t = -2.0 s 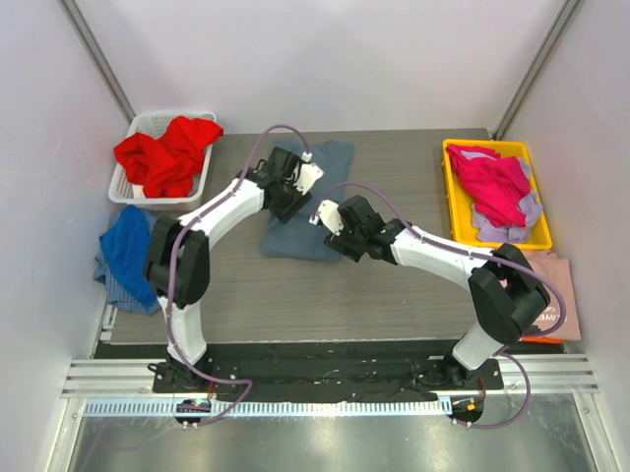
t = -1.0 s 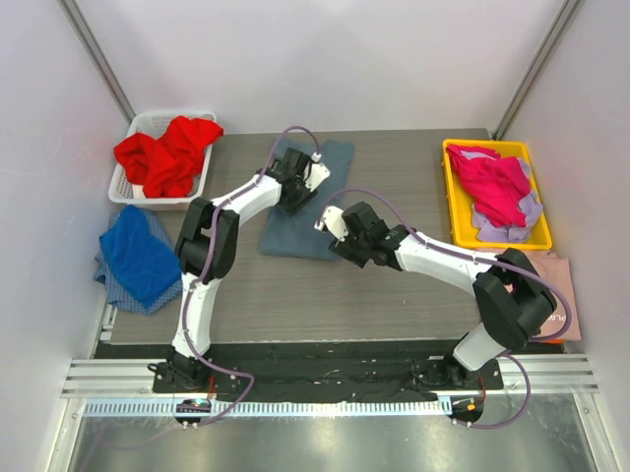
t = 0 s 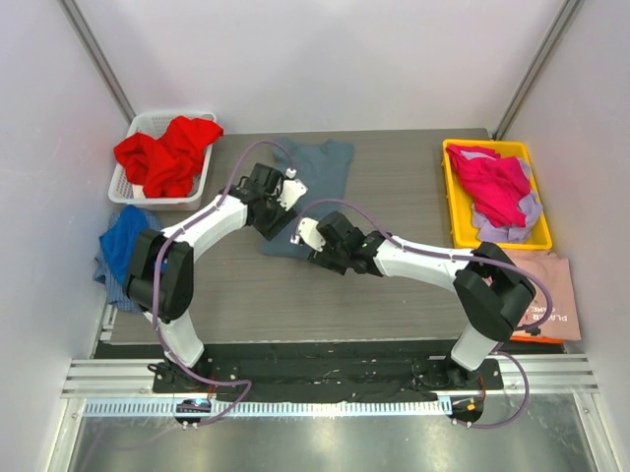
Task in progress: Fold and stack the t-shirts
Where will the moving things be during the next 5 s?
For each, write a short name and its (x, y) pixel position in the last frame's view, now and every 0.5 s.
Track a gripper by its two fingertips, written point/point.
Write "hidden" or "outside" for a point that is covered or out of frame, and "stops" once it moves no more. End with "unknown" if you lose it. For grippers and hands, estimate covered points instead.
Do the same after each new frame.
grey-blue t-shirt: (308, 202) (308, 202) (308, 202) (308, 202) (308, 202) (308, 202) (309, 207) (313, 223) (315, 236) (319, 226) (321, 223)
robot's left gripper: (260, 218)/(274, 233) (254, 227)/(275, 249) (257, 236)/(277, 257) (258, 244)/(276, 262) (261, 245)/(274, 257) (267, 246)/(274, 253) (269, 253)/(269, 254) (264, 286)/(265, 286) (255, 293)/(255, 294) (267, 260)/(267, 261) (280, 221)/(280, 222)
robot's right gripper: (334, 259)/(343, 238) (330, 263)/(340, 236) (330, 265)/(340, 239) (331, 267)/(339, 243) (331, 260)/(334, 250) (332, 256)/(332, 255) (331, 262)/(331, 262) (324, 304)/(324, 304) (320, 312)/(320, 312) (324, 268)/(324, 268) (344, 227)/(344, 227)

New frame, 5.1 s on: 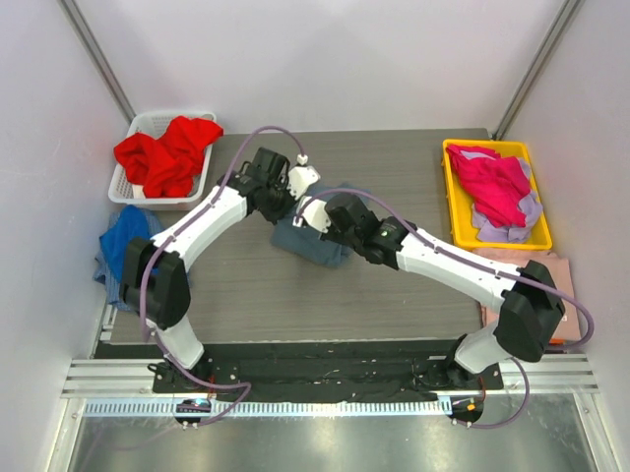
grey-blue t-shirt: (321, 223) (316, 213) (316, 210) (324, 204) (330, 201) stops
robot's left gripper: (281, 215)/(282, 215) (292, 191)/(292, 191) (299, 183)/(300, 184) (292, 171)/(300, 180) (288, 161)/(300, 174) (286, 159)/(299, 172) (302, 145)/(318, 158) (311, 163)/(327, 176) (308, 158)/(325, 173) (303, 155)/(320, 171) (286, 137)/(310, 156)
robot's right gripper: (345, 223)/(345, 223) (352, 208)/(352, 208) (360, 202)/(360, 202) (369, 191)/(369, 191) (372, 185)/(376, 178) (371, 179)/(380, 167) (371, 187)/(381, 175) (366, 190)/(377, 178) (362, 195)/(372, 182) (374, 204)/(383, 191) (377, 196)/(393, 183)

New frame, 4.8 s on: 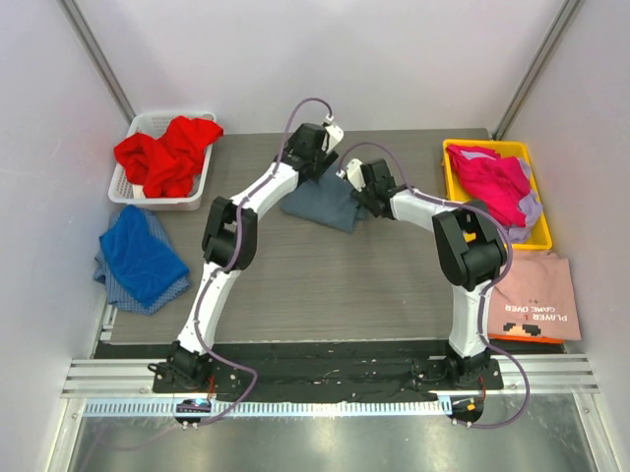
grey-blue t-shirt: (329, 197) (330, 197) (330, 197) (330, 197) (330, 197) (326, 198) (324, 199) (321, 202) (329, 205) (379, 213) (418, 235)
robot's left gripper: (293, 149)/(313, 167) (284, 140)/(309, 161) (292, 161)/(314, 182) (293, 165)/(314, 187) (294, 166)/(313, 187) (293, 167)/(313, 188) (293, 167)/(312, 189) (292, 169)/(312, 191) (292, 170)/(312, 193) (278, 142)/(302, 165) (267, 149)/(291, 172)
robot's right gripper: (376, 204)/(387, 192) (379, 192)/(400, 184) (365, 201)/(382, 202) (358, 196)/(372, 200) (357, 193)/(368, 200) (348, 195)/(359, 202) (344, 197)/(353, 204) (340, 203)/(344, 206) (353, 208)/(354, 209) (404, 208)/(405, 208) (440, 218)/(441, 218)

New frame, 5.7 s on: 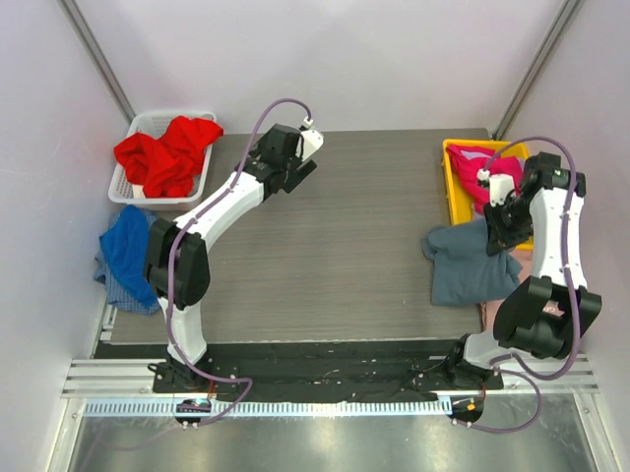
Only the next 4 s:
grey-blue t-shirt: (471, 264) (505, 284) (522, 296) (528, 299) (531, 299) stops
robot's left gripper: (263, 151)/(287, 175) (265, 155)/(289, 179) (266, 159)/(289, 184) (270, 161)/(293, 186) (271, 164)/(293, 189) (257, 172)/(284, 195) (224, 186)/(258, 201) (218, 195)/(254, 207) (218, 193)/(254, 204)
robot's right gripper: (492, 252)/(493, 252) (543, 278)/(545, 278) (562, 298)/(563, 298) (572, 291)/(574, 291) (561, 289)/(586, 287) (533, 237)/(578, 227) (426, 192)/(461, 182) (379, 196)/(410, 183) (367, 195)/(398, 181)

